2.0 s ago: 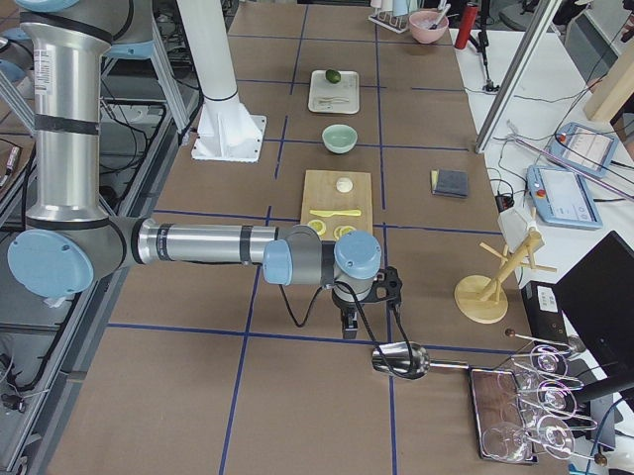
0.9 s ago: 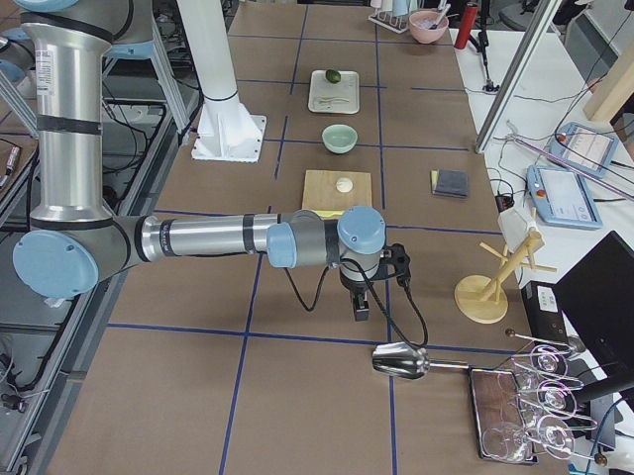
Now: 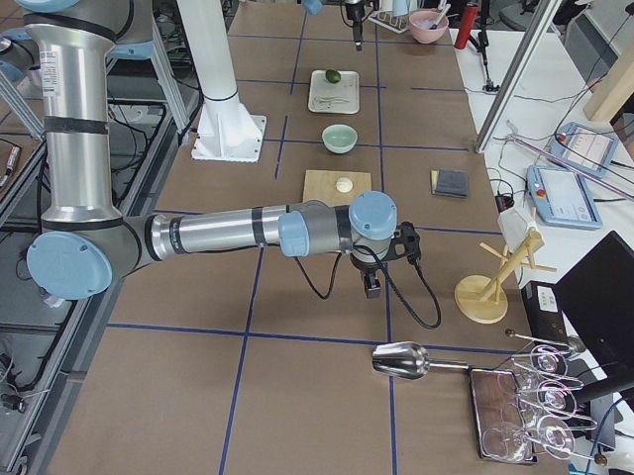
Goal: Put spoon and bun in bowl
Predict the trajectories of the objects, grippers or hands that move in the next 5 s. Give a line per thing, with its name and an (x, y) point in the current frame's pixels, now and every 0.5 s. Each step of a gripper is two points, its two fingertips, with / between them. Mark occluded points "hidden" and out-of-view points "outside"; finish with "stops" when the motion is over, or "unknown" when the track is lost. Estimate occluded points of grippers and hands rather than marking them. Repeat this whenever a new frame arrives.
white spoon: (333, 100) (333, 100) (333, 100) (333, 100) (333, 100) (334, 99) (342, 90) (351, 81) (350, 92) (348, 105) hidden
right black gripper (near arm): (372, 298)/(373, 293) (378, 289)/(379, 284) (384, 281)/(384, 276) (385, 278)/(385, 273) (385, 278)/(385, 273) (385, 275)/(385, 270) (384, 255)/(384, 250) (383, 234)/(383, 230) (370, 217)/(370, 213) (357, 200)/(357, 196) (348, 190)/(348, 186)
left black gripper (far arm): (359, 51)/(359, 49) (352, 73)/(352, 70) (345, 94)/(345, 91) (342, 101)/(342, 98) (341, 103)/(341, 100) (341, 101)/(341, 98) (350, 92)/(350, 89) (358, 82)/(358, 79) (358, 92)/(358, 89) (356, 104)/(356, 102) (353, 116)/(353, 113)

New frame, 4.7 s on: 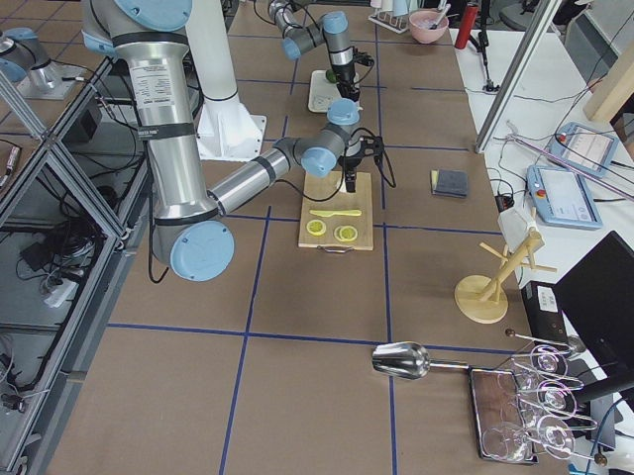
white spoon: (348, 111) hidden hidden hidden hidden hidden hidden hidden (348, 133) stops
round white bun: (344, 184) (344, 185) (344, 186) (344, 186) (344, 186) (343, 182) (343, 176) (345, 163) (352, 140) (348, 136) (339, 140)
right black gripper (near arm): (351, 193)/(351, 189) (347, 188)/(347, 184) (346, 187)/(346, 182) (347, 188)/(347, 183) (349, 190)/(348, 183) (349, 185)/(348, 178) (348, 177)/(348, 172) (350, 163)/(350, 158) (356, 140)/(356, 135) (355, 132)/(355, 127) (351, 129)/(351, 124)
left black gripper (far arm): (355, 110)/(355, 107) (352, 121)/(352, 118) (354, 123)/(352, 120) (360, 118)/(355, 116) (366, 113)/(357, 112) (369, 106)/(359, 104) (372, 97)/(360, 94) (374, 82)/(364, 79) (377, 60)/(373, 57) (378, 48)/(376, 45) (378, 40)/(377, 38)

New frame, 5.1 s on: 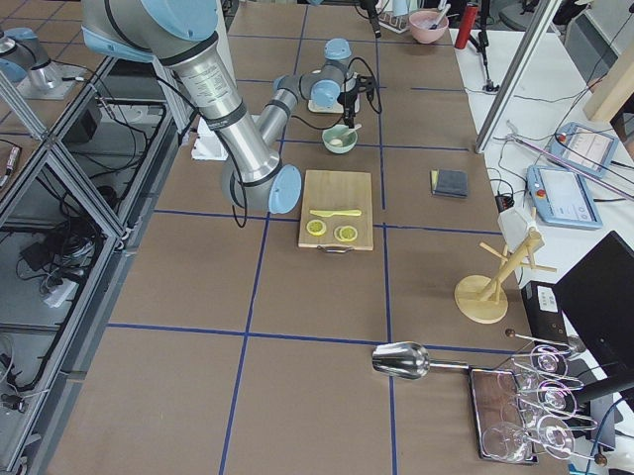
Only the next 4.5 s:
right black gripper (near arm): (350, 129)/(350, 123) (364, 146)/(364, 141) (377, 163)/(377, 159) (383, 213)/(383, 209) (378, 261)/(378, 257) (367, 300)/(367, 295) (356, 338)/(357, 333) (356, 352)/(357, 347) stops

